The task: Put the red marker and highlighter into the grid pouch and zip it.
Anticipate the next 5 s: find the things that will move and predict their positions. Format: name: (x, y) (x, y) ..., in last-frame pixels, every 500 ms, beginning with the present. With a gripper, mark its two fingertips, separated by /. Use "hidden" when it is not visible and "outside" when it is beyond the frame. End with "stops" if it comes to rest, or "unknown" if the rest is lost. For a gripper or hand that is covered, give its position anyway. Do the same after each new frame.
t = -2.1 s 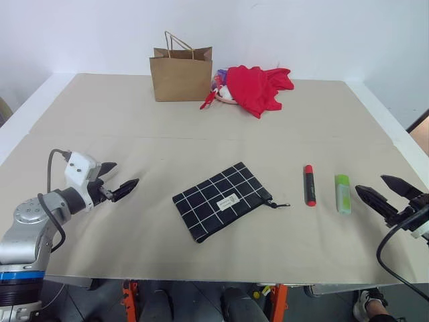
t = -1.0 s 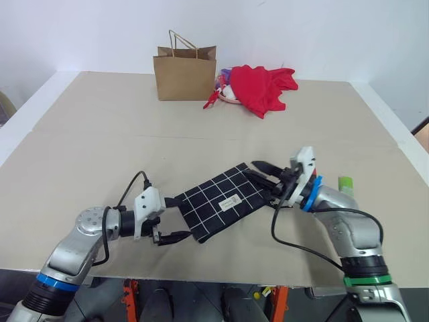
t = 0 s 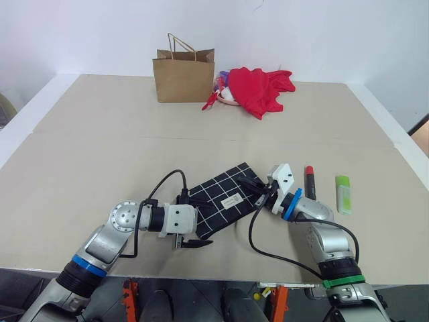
black grid pouch: (227, 203) (227, 199) (223, 187) (219, 181) (222, 184) (226, 186) (230, 185) (228, 183) (228, 186) (232, 193) (235, 201)
left gripper: (210, 205)/(214, 241) (212, 209)/(214, 230) (208, 205)/(208, 210) (204, 193)/(201, 198) (205, 194)/(202, 199) (208, 197)/(206, 202) (209, 196)/(207, 202) (211, 197)/(209, 202) (212, 200)/(210, 205) (210, 205)/(208, 210) (208, 209)/(206, 215)
right gripper: (237, 180)/(240, 176) (237, 182)/(240, 180) (247, 184)/(255, 175) (262, 184)/(275, 169) (260, 184)/(263, 178) (233, 190)/(235, 187) (201, 193)/(202, 189) (196, 185)/(198, 182) (218, 183)/(226, 179) (258, 186)/(275, 182) (298, 190)/(325, 185)

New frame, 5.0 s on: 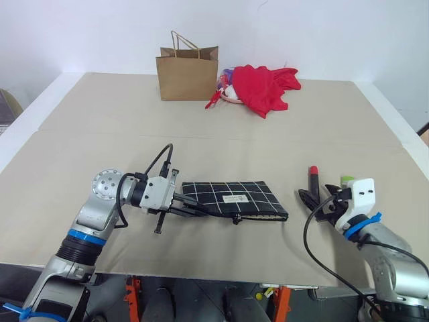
red marker: (314, 187) (305, 191) (288, 198) (285, 225) (289, 230) (290, 230) (287, 225) (262, 214) (251, 210) hidden hidden
left gripper: (208, 209)/(206, 215) (210, 209)/(208, 214) (208, 211)/(206, 216) (209, 212)/(207, 217) (212, 212)/(210, 217) (213, 212)/(211, 216) (214, 211)/(212, 215) stops
right gripper: (298, 190)/(325, 185) (294, 198)/(313, 192) (294, 210)/(300, 199) (299, 238)/(303, 224) (302, 242)/(306, 228) (303, 242)/(307, 228) (299, 237)/(303, 224) (272, 224)/(276, 213) (282, 212)/(289, 201) (319, 201)/(331, 190) (331, 203)/(343, 195)

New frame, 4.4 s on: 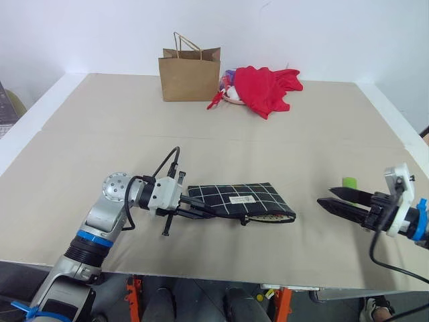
black grid pouch: (241, 203) (241, 203) (241, 203) (242, 202) (242, 200) (240, 197) (239, 195) (238, 194) (241, 195) stops
green highlighter: (351, 198) (351, 197) (350, 197) (312, 227) (289, 233) (278, 220) (273, 214) (267, 209) hidden hidden hidden
left gripper: (217, 211)/(214, 217) (217, 211)/(214, 216) (217, 211)/(214, 216) (217, 209)/(215, 214) (218, 208)/(216, 213) (219, 207)/(217, 213) (219, 207)/(218, 213) (220, 207)/(219, 213) (219, 202)/(217, 208) (219, 198)/(216, 204) (220, 197)/(217, 203)
right gripper: (317, 201)/(328, 189) (329, 202)/(341, 194) (341, 204)/(353, 199) (314, 238)/(319, 224) (293, 243)/(296, 227) (281, 229)/(285, 216) (275, 223)/(280, 210) (269, 217)/(275, 204) (272, 245)/(268, 215) (263, 249)/(254, 211) (245, 221)/(242, 207)

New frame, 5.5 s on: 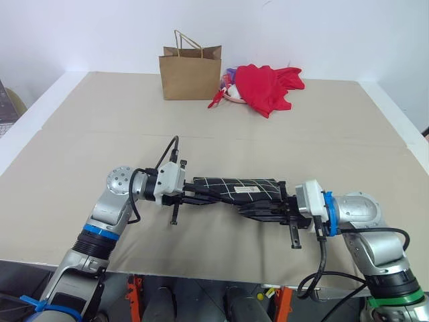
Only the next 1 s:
black grid pouch: (243, 193) (245, 194) (236, 200)
left gripper: (221, 196)/(219, 202) (218, 197)/(215, 203) (214, 188)/(214, 211)
right gripper: (239, 213)/(238, 209) (301, 206)/(300, 202) (297, 195)/(300, 178)

